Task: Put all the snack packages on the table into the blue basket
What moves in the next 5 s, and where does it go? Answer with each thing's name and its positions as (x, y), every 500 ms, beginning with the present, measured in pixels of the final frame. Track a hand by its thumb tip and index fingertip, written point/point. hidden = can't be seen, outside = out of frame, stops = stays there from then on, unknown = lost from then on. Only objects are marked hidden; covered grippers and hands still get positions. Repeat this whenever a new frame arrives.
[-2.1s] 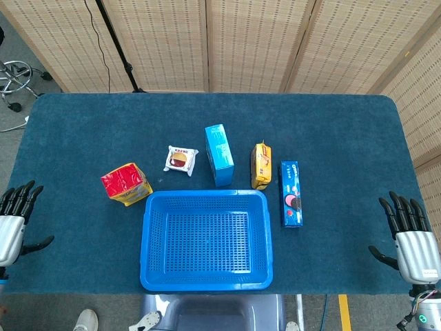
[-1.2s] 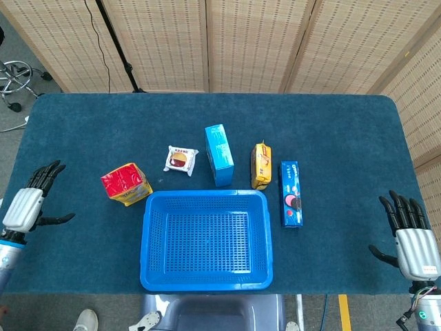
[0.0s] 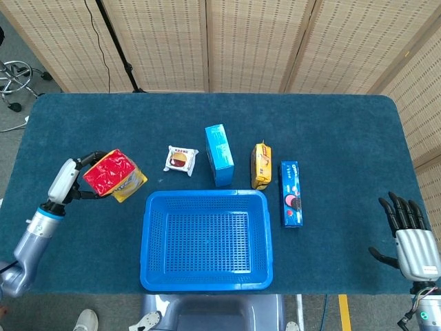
yellow and red Lipo bag: (115, 176) (156, 227) (208, 242) (224, 230) (222, 224) stops
light blue cookie box: (219, 155) (219, 155) (219, 155) (219, 155) (219, 155) (219, 155) (217, 149) (208, 142) (192, 175) (199, 229) (206, 245)
left robot hand: (109, 195)/(110, 154) (138, 241)/(161, 205) (170, 249)/(191, 204) (158, 208)/(177, 159) (175, 173)/(197, 138) (209, 164)/(234, 139) (212, 162)/(237, 138) (197, 156)/(218, 136) (174, 185)/(193, 173) (182, 211)/(195, 220) (191, 230)/(203, 243)
right robot hand: (369, 248)/(379, 198) (368, 248)/(378, 198) (369, 247)/(379, 197) (368, 246)/(378, 196) (376, 241)/(389, 192) (389, 237)/(408, 188) (394, 236)/(415, 188) (387, 237)/(406, 189) (382, 238)/(397, 190) stops

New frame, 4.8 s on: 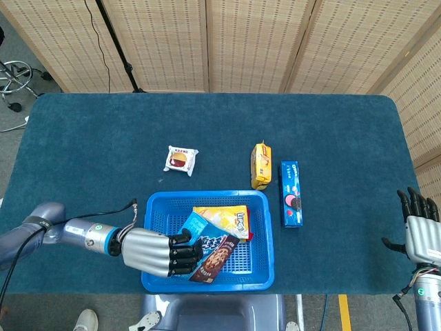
light blue cookie box: (205, 248) (208, 241) (211, 245) (192, 274) stops
small white snack packet: (181, 160) (181, 160) (181, 160) (181, 160) (181, 160) (181, 160) (181, 160) (179, 158) (182, 161) (182, 195) (175, 237)
left robot hand: (188, 231)/(201, 243) (195, 229)/(207, 243) (213, 239)/(225, 259) (219, 193)/(229, 214) (154, 160)/(188, 129) (167, 179)/(189, 138) (173, 178)/(191, 139) (174, 172)/(184, 146) (177, 172)/(183, 155) (178, 200)/(198, 174) (162, 220)/(196, 178)
right robot hand: (382, 239)/(398, 190) (382, 238)/(398, 190) (382, 239)/(398, 191) (381, 239)/(397, 192) (376, 241)/(389, 193) (376, 241)/(389, 193) (379, 241)/(392, 193) (377, 241)/(390, 193) (374, 242)/(386, 193) (372, 241)/(384, 193) (372, 231)/(382, 183)

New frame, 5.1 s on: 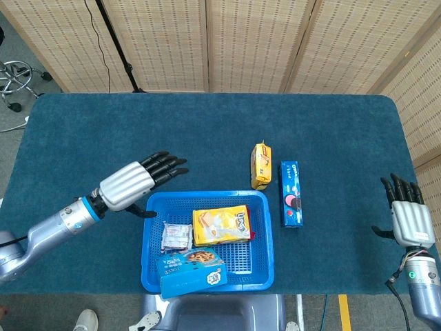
yellow biscuit pack: (261, 165) (261, 165) (261, 165) (261, 165) (261, 165) (264, 166) (270, 166) (270, 167) (269, 166) (265, 168) (261, 176)
left robot hand: (156, 214)/(188, 170) (85, 199)/(86, 146) (79, 208)/(74, 154) (81, 208)/(76, 156) (83, 206)/(79, 154) (80, 205)/(75, 153) (79, 205)/(74, 153) (80, 205)/(76, 154) (82, 206)/(78, 155) stops
right robot hand: (372, 227)/(381, 178) (348, 207)/(344, 157) (325, 208)/(302, 165) (300, 199)/(279, 159) (274, 177)/(248, 137) (256, 175)/(228, 142) (265, 173)/(239, 145) (281, 171)/(262, 147) (281, 175)/(264, 154) (271, 179)/(255, 164) (271, 188)/(256, 174)

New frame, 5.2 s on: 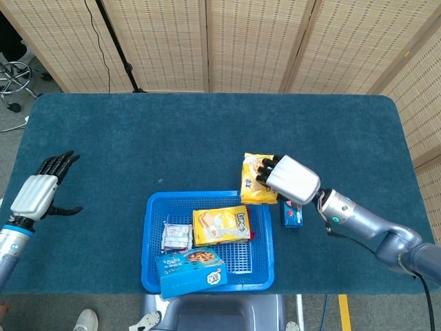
yellow biscuit pack: (260, 179) (212, 228) stops
blue Oreo box: (291, 194) (291, 194) (291, 194) (291, 194) (291, 194) (292, 188) (295, 179) (300, 138) (253, 159) (211, 186) (196, 208)
right robot hand: (271, 191)/(256, 179) (224, 246)/(208, 235) (239, 210)/(209, 188) (283, 182)/(257, 167) (292, 185)/(266, 174) (293, 186)/(268, 175) (296, 181)/(278, 168) (308, 143)/(289, 123) (264, 165)/(244, 143) (218, 192)/(197, 173) (200, 218)/(178, 201)

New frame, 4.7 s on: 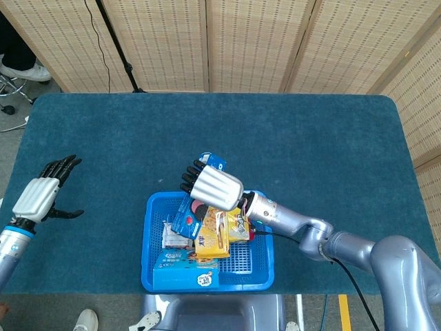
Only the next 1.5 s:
blue Oreo box: (198, 197) (195, 215) (186, 224) (176, 219)
right robot hand: (202, 204)/(181, 187) (198, 227)/(176, 210) (190, 234)/(163, 218) (182, 226)/(149, 209)

